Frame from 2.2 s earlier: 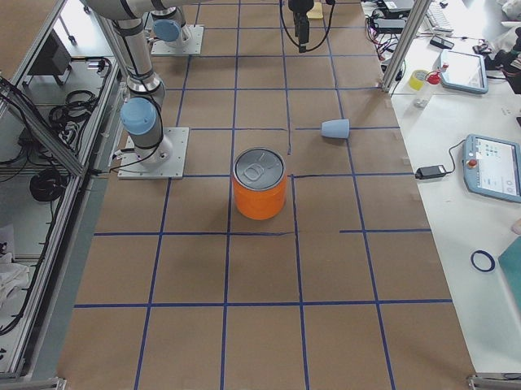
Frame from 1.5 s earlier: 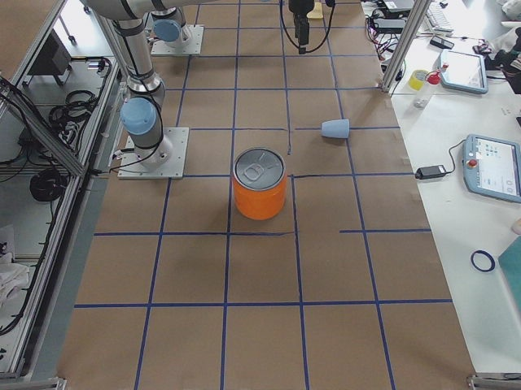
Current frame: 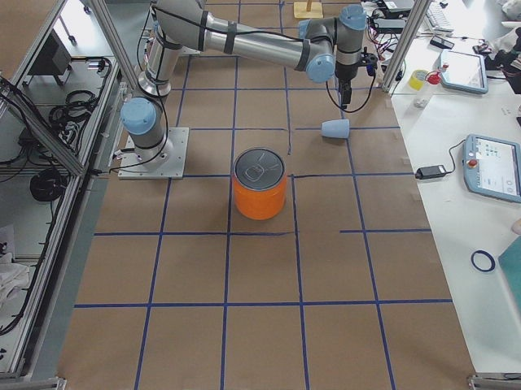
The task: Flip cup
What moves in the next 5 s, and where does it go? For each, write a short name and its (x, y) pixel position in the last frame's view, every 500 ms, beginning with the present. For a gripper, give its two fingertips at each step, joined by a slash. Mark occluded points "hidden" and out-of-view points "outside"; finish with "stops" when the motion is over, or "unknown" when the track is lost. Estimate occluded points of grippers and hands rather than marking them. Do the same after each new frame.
light blue cup: (335, 129) (335, 129) (335, 129) (335, 129) (335, 129) (335, 124) (335, 119) (326, 97) (316, 78) (306, 73) (297, 68)
robot's right gripper: (341, 92)/(343, 108) (345, 102)/(347, 117) (345, 108)/(347, 124) (343, 116)/(345, 131) (341, 122)/(343, 137) (340, 125)/(342, 139) (339, 114)/(342, 126) (326, 84)/(332, 94) (311, 64)/(322, 72) (296, 66)/(309, 71) (289, 67)/(303, 68)

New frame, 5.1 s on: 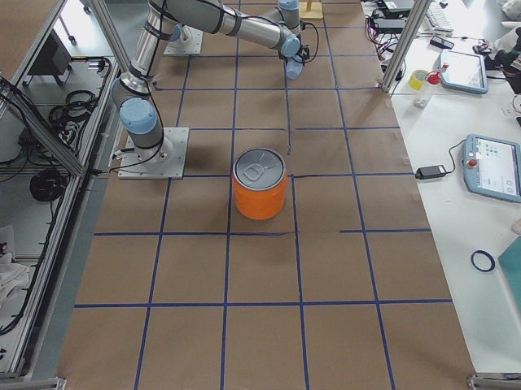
robot's left gripper: outside outside outside outside outside outside outside outside outside (284, 4)/(286, 11) (293, 24)/(298, 28)
robot's right gripper: (288, 66)/(303, 67) (286, 69)/(302, 67) (285, 71)/(300, 69) (284, 72)/(300, 70) (284, 73)/(299, 71) (283, 73)/(299, 71) (283, 73)/(299, 71) (285, 67)/(303, 64) (294, 58)/(313, 56) (299, 54)/(320, 56) (305, 55)/(323, 63)

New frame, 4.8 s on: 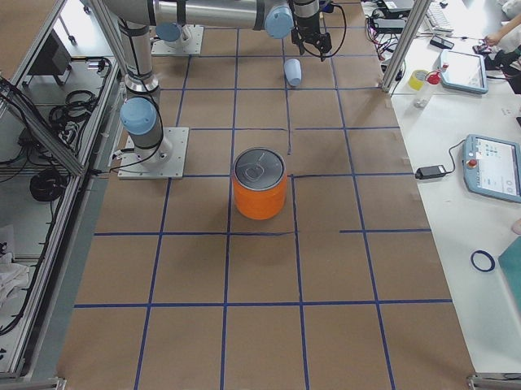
light blue cup: (293, 72) (293, 72) (293, 72) (293, 72) (293, 72) (298, 65) (305, 52) (310, 38) (316, 25) (313, 28) (310, 32)
robot's left gripper: (291, 18)/(295, 23) (294, 39)/(299, 41) (293, 55)/(298, 57) (293, 63)/(298, 65) (295, 66)/(298, 67) (302, 62)/(303, 62) (314, 45)/(315, 45) (320, 26)/(320, 27) (317, 25)/(318, 26) (314, 32)/(314, 32) (312, 32)/(312, 34)
robot's right gripper: (304, 55)/(323, 61) (300, 54)/(315, 65) (293, 46)/(302, 60) (294, 41)/(298, 56) (292, 40)/(294, 56) (292, 42)/(291, 58) stops

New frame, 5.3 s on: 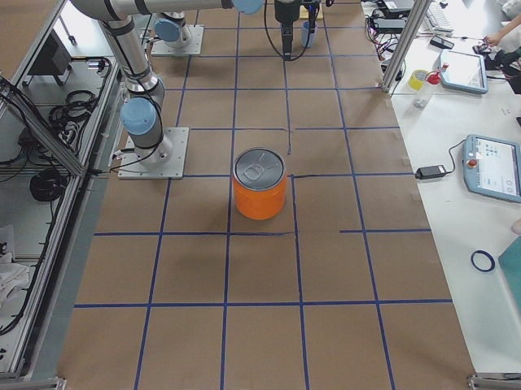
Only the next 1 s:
robot's left gripper: (311, 28)/(312, 34) (304, 5)/(305, 16) outside

